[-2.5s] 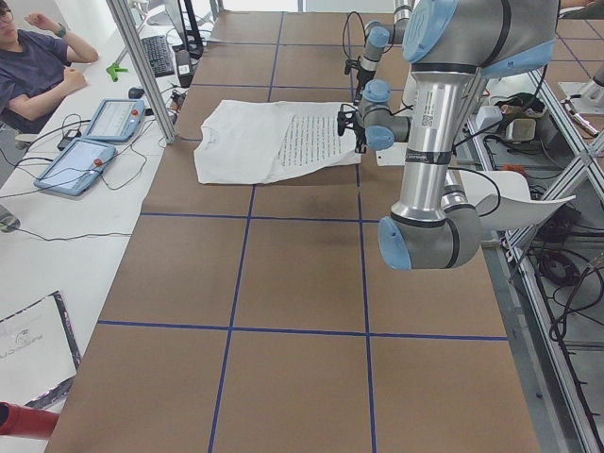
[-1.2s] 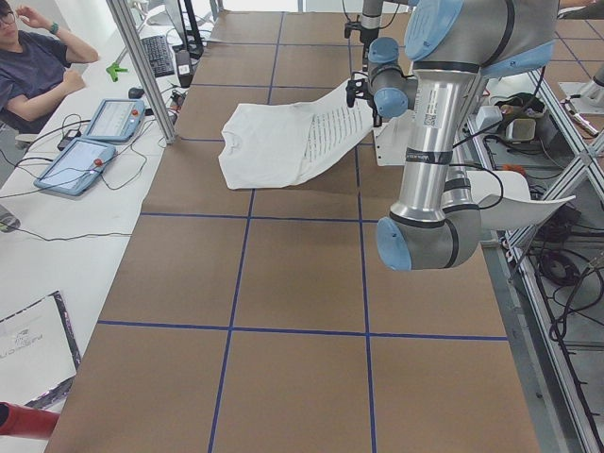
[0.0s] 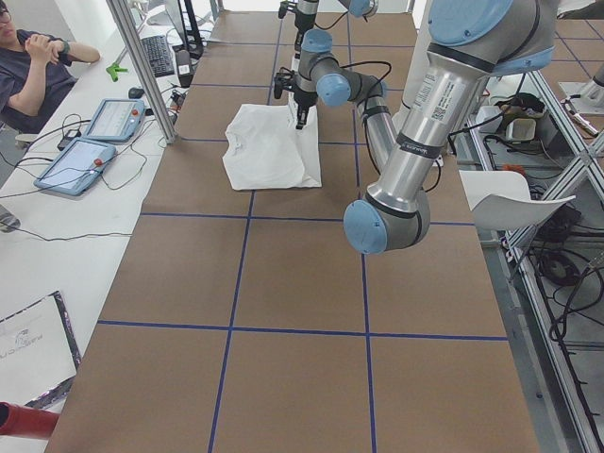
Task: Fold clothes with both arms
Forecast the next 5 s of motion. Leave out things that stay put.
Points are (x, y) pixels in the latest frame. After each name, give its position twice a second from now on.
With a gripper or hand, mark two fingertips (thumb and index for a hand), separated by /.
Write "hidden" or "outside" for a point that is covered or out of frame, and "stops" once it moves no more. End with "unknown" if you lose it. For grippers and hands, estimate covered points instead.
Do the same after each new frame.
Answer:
hand on the left: (36, 46)/(26, 43) (34, 48)/(24, 45) (32, 50)/(21, 47) (29, 51)/(19, 49) (28, 53)/(19, 51) (28, 54)/(18, 52) (29, 55)/(19, 53) (32, 55)/(22, 54) (34, 55)/(25, 54) (31, 44)/(22, 41) (24, 27)/(16, 22)
hand on the right: (30, 38)/(43, 36) (25, 41)/(38, 40) (23, 43)/(35, 42) (23, 44)/(34, 43) (22, 45)/(34, 44) (22, 45)/(34, 44) (22, 46)/(35, 45) (26, 47)/(39, 46) (29, 49)/(42, 48) (48, 61)/(60, 62) (73, 77)/(84, 81)
robot's left gripper: (299, 129)/(299, 128) (273, 137)/(273, 137) (258, 152)/(258, 152) (249, 166)/(249, 166) (248, 169)/(248, 169) (248, 170)/(248, 169) (245, 169)/(245, 169) (243, 170)/(243, 169) (250, 173)/(257, 158) (280, 188)/(287, 170) (301, 187)/(305, 169)
robot's right gripper: (298, 59)/(298, 59) (278, 71)/(279, 71) (266, 84)/(266, 84) (262, 89)/(262, 88) (264, 91)/(264, 91) (266, 93)/(266, 92) (265, 91)/(265, 91) (264, 92)/(265, 90) (261, 90)/(265, 80) stops

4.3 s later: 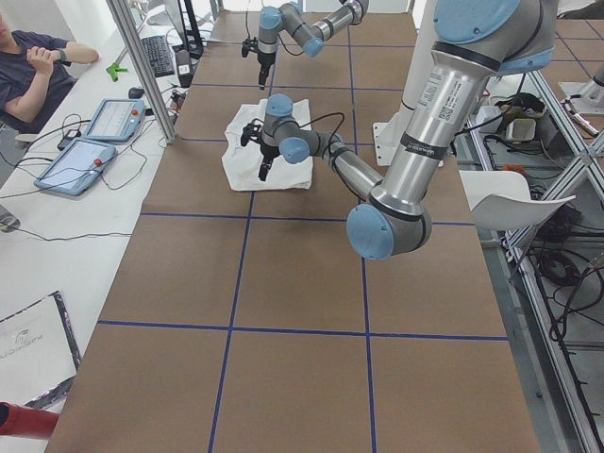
white T-shirt: (269, 146) (269, 146) (269, 146) (267, 150) (262, 156) (255, 164) (246, 172) stops
hand on the left: (36, 56)/(26, 55) (24, 29)/(16, 25) (25, 27)/(18, 22) (26, 28)/(18, 23) (26, 30)/(17, 24) (26, 31)/(17, 25) (26, 32)/(18, 27) (25, 31)/(17, 26) (24, 30)/(15, 24) stops
hand on the right: (31, 50)/(44, 49) (69, 74)/(80, 78) (73, 77)/(84, 81) stops
robot's left gripper: (265, 181)/(273, 164) (294, 189)/(299, 171) (305, 183)/(307, 172) (307, 178)/(307, 178) (282, 193)/(282, 193) (228, 211)/(228, 211) (190, 212)/(192, 209) (194, 206)/(207, 189) (201, 206)/(215, 188) (203, 207)/(216, 189) (206, 204)/(218, 186)
robot's right gripper: (262, 89)/(266, 77) (262, 89)/(266, 77) (262, 89)/(266, 76) (262, 89)/(266, 77) (262, 90)/(266, 77) (262, 90)/(265, 77) (263, 88)/(266, 77) (262, 105)/(269, 95) (268, 123)/(278, 114) (270, 135)/(282, 128) (272, 135)/(284, 127)

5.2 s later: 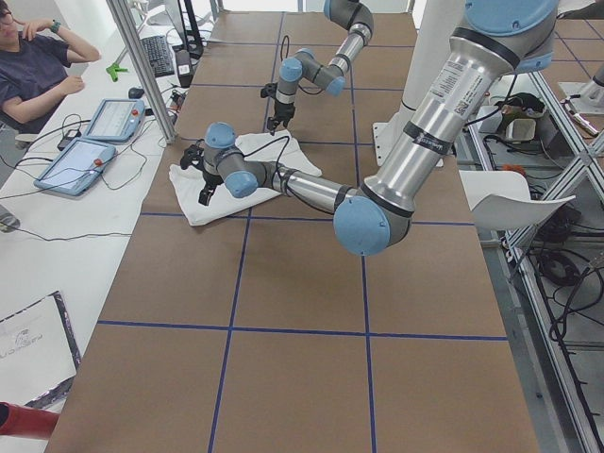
white T-shirt: (243, 176) (243, 176) (243, 176) (243, 176) (243, 176) (243, 176) (243, 176) (243, 176) (243, 176) (243, 176) (254, 169)
robot's right gripper: (272, 135)/(284, 127) (275, 136)/(285, 129) (278, 136)/(285, 131) (280, 134)/(285, 130) (283, 132)/(284, 132) (280, 133)/(289, 127) (280, 133)/(290, 126) (281, 134)/(291, 128) (282, 136)/(291, 130) (284, 135)/(288, 132) (285, 131)/(285, 131)

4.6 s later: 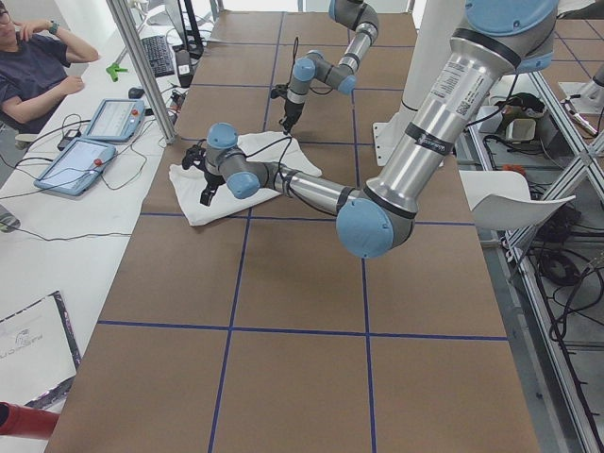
white T-shirt: (243, 176) (255, 168) (267, 160) (274, 158) (280, 155) stops
robot's right gripper: (284, 135)/(288, 132) (285, 130)/(286, 130) (312, 116)/(312, 116) (328, 115)/(328, 115) (324, 111)/(328, 105) (295, 112)/(302, 99) (267, 130)/(276, 117) (249, 141)/(259, 127) (240, 145)/(249, 132) stops

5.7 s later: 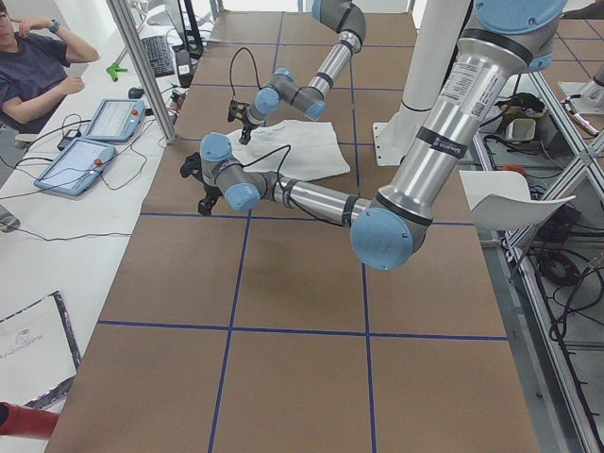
robot's right gripper: (241, 140)/(243, 122) (234, 124)/(234, 105) (237, 128)/(240, 110) (251, 142)/(255, 125) (267, 144)/(269, 133) (273, 143)/(274, 137) (274, 140)/(274, 139) (272, 138)/(272, 137) (269, 130)/(269, 130) (271, 129)/(272, 123) (272, 132)/(273, 115)

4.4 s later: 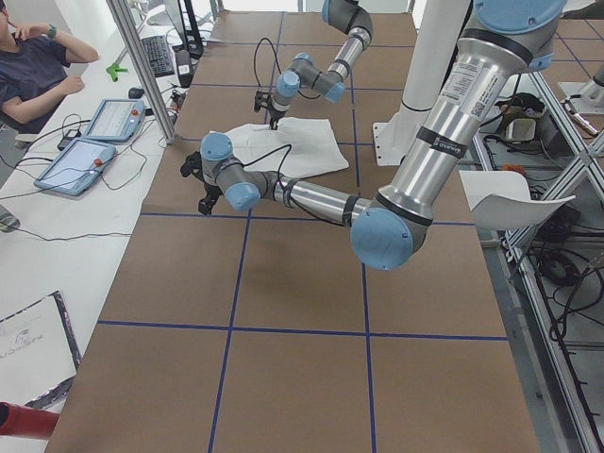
robot's right gripper: (271, 128)/(271, 125) (272, 132)/(273, 116) (280, 130)/(281, 113) (295, 133)/(296, 116) (302, 135)/(303, 117) (307, 130)/(307, 111) (309, 125)/(309, 106) (304, 134)/(304, 116) (302, 139)/(303, 122) (305, 135)/(306, 117) (312, 124)/(310, 105)

